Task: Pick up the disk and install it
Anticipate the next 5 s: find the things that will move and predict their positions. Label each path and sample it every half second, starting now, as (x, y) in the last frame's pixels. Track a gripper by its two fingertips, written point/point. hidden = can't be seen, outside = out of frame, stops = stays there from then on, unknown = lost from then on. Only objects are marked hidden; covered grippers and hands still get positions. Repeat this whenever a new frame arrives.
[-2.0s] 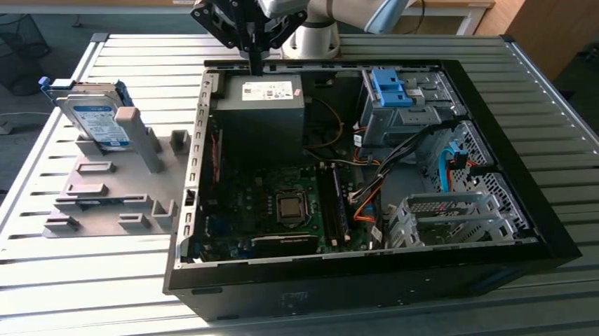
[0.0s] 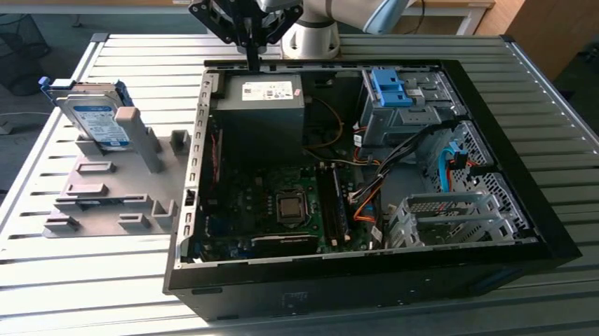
gripper: (261, 70)/(260, 70) (261, 69)/(260, 69) (259, 69)/(259, 69) (256, 68)/(255, 68) (252, 68)/(251, 68) (251, 68)/(250, 68) (250, 68)/(249, 68) (247, 69)/(246, 69) (246, 69)/(246, 69) (245, 67)/(245, 67) (236, 66)/(235, 66)

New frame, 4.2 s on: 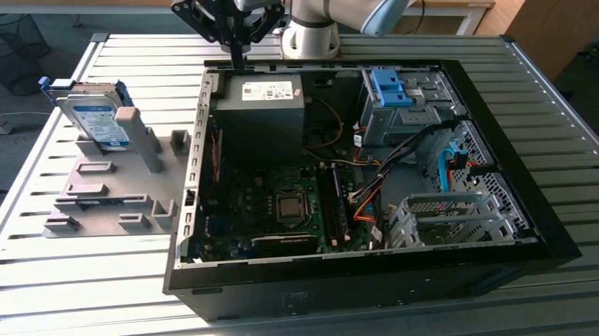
gripper: (246, 69)/(246, 69) (243, 67)/(242, 67) (231, 66)/(231, 66) (220, 67)/(219, 67) (212, 67)/(211, 67) (206, 67)/(206, 67) (202, 67)/(201, 67) (198, 68)/(197, 68) (194, 68)/(194, 68) (190, 68)/(189, 68) (185, 69)/(185, 69)

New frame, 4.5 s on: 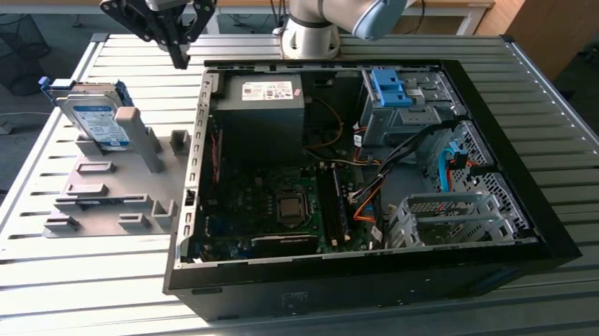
gripper: (190, 68)/(189, 68) (185, 69)/(185, 69) (182, 69)/(181, 69) (178, 69)/(177, 69) (174, 69)/(174, 69) (171, 70)/(170, 70) (167, 70)/(167, 70) (164, 70)/(163, 70) (160, 70)/(160, 70) (156, 71)/(156, 71) (149, 69)/(149, 69)

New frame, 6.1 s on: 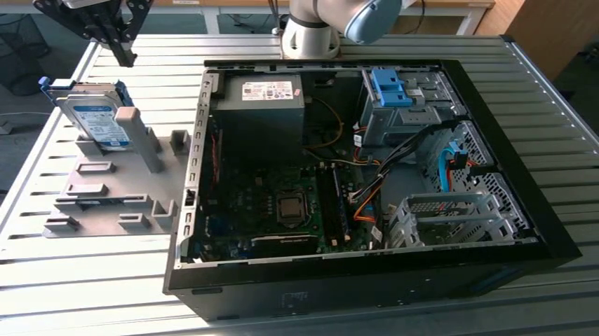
gripper: (136, 67)/(135, 66) (136, 67)/(135, 67) (135, 67)/(135, 67) (132, 67)/(131, 67) (127, 67)/(126, 67) (126, 67)/(126, 67) (126, 67)/(126, 67) (125, 67)/(125, 67) (114, 67)/(113, 67) (99, 67)/(99, 67) (89, 68)/(88, 68)

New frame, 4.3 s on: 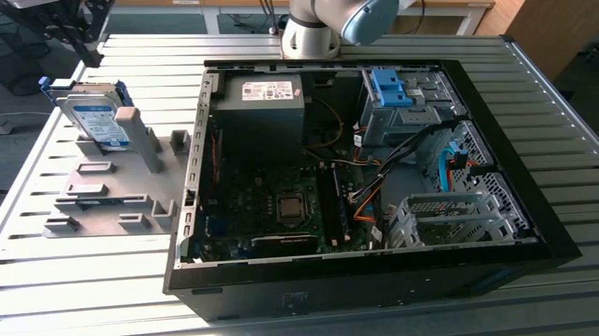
gripper: (104, 67)/(103, 67) (94, 68)/(93, 68) (79, 70)/(79, 70) (63, 70)/(63, 70) (59, 70)/(58, 70) (58, 70)/(57, 70) (50, 70)/(50, 70) stops

